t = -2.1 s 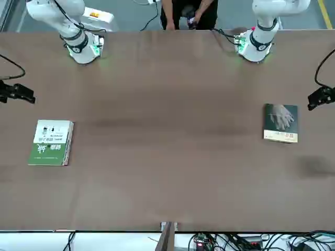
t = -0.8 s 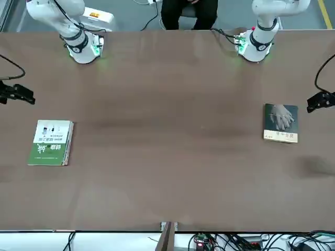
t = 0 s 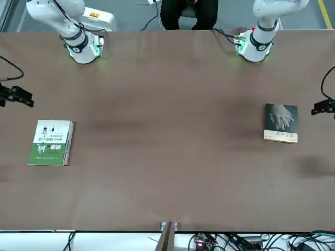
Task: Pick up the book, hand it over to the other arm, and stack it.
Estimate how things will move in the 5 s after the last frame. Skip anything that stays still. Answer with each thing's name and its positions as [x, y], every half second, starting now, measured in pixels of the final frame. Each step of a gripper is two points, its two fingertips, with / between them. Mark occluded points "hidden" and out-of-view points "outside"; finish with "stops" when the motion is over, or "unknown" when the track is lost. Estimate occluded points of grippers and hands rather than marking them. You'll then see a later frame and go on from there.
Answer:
right gripper: [312, 113]/[334, 118] [308, 116]/[328, 123] [307, 118]/[324, 126] [303, 120]/[318, 129] [299, 120]/[311, 130] [297, 121]/[308, 131] [295, 122]/[305, 131] [293, 123]/[302, 133] [291, 123]/[299, 134] stops

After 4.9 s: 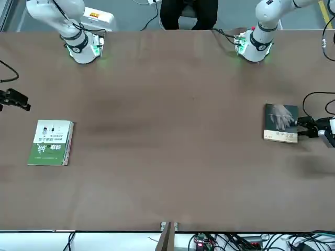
dark book with hands on cover: [281, 123] [281, 123] [281, 123] [281, 123] [281, 123] [280, 122] [280, 122] [280, 122] [280, 123] [277, 123] [264, 120]
right gripper: [289, 124]/[297, 134] [288, 124]/[296, 134] [287, 124]/[295, 133] [287, 125]/[293, 132] [286, 126]/[291, 131] [286, 126]/[290, 130] [287, 127]/[289, 130] [288, 127]/[290, 130] [288, 128]/[290, 131] [285, 127]/[287, 130] [272, 126]/[273, 128]

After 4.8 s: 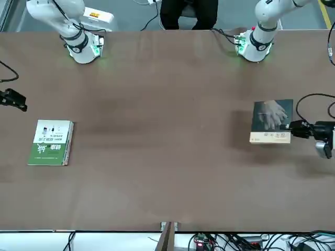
dark book with hands on cover: [272, 122] [252, 118] [226, 116] [200, 110] [174, 104] [152, 98] [145, 100] [139, 108] [137, 113] [132, 113] [128, 113]
left gripper: [27, 107]/[26, 111] [29, 107]/[27, 111] [32, 107]/[31, 111] [34, 107]/[33, 111] [35, 107]/[34, 111] [36, 107]/[35, 111] [37, 108]/[36, 113] [43, 118]/[41, 122] [48, 125]/[46, 129] stops
right gripper: [280, 127]/[281, 129] [260, 124]/[261, 127] [234, 122]/[236, 125] [208, 116]/[210, 119] [183, 110]/[184, 112] [160, 103]/[161, 105] [152, 104]/[153, 106] [147, 108]/[149, 111] [145, 115]/[146, 117] [140, 115]/[141, 117] [136, 115]/[137, 118]

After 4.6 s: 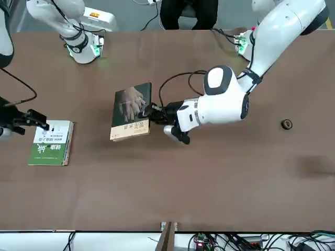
dark book with hands on cover: [131, 112] [127, 113] [123, 113] [119, 113] stops
left gripper: [49, 125]/[48, 130] [49, 122]/[45, 128] [48, 119]/[42, 126] [48, 118]/[41, 125] [51, 123]/[48, 130] [56, 127]/[56, 135] [63, 130]/[68, 137] [73, 130]/[80, 136] [82, 127]/[89, 132] [90, 124]/[96, 128] [98, 121]/[104, 124]
right gripper: [139, 115]/[140, 117] [135, 116]/[137, 118] [131, 116]/[133, 119] [128, 117]/[130, 119] stops

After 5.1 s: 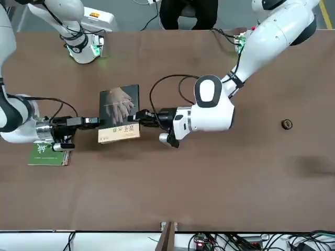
dark book with hands on cover: [119, 114] [119, 114] [119, 114] [119, 114] [120, 114] [120, 115] [119, 116] [115, 119] [104, 123] [90, 123] [73, 121]
left gripper: [99, 121]/[105, 123] [104, 117]/[106, 121] [108, 112]/[107, 118] [113, 108]/[109, 114] [113, 105]/[109, 111] [112, 105]/[110, 109] [111, 107]/[109, 109] [107, 108]/[106, 110] [97, 110]/[96, 112] [83, 111]/[82, 113] [66, 109]/[65, 111]
right gripper: [128, 118]/[129, 120] [128, 118]/[129, 120] [128, 118]/[129, 120] [128, 118]/[129, 120] [128, 119]/[130, 121] [128, 119]/[130, 121] [129, 120]/[131, 123] [128, 119]/[133, 124] [127, 118]/[136, 125] [134, 121]/[144, 128] [154, 124]/[166, 133]

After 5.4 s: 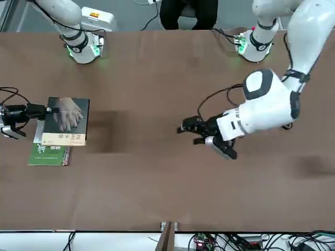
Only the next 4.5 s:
dark book with hands on cover: [66, 122] [53, 126] [40, 131] [38, 133] [34, 135] [30, 140] [32, 142] [36, 142] [39, 142] [41, 141]
left gripper: [59, 110]/[58, 112] [47, 115]/[46, 117] [35, 119]/[33, 121] [31, 122]/[30, 124] [28, 124]/[27, 126] [26, 129]/[25, 131] [29, 130]/[28, 132] [32, 131]/[31, 133] [35, 131]/[34, 133] [38, 130]/[37, 132]
right gripper: [177, 131]/[193, 142] [188, 131]/[207, 143] [198, 132]/[219, 144] [218, 134]/[240, 146] [243, 138]/[263, 149] [273, 138]/[294, 148] [285, 134]/[305, 144] [281, 125]/[299, 133] [279, 112]/[296, 116] [283, 108]/[301, 109]

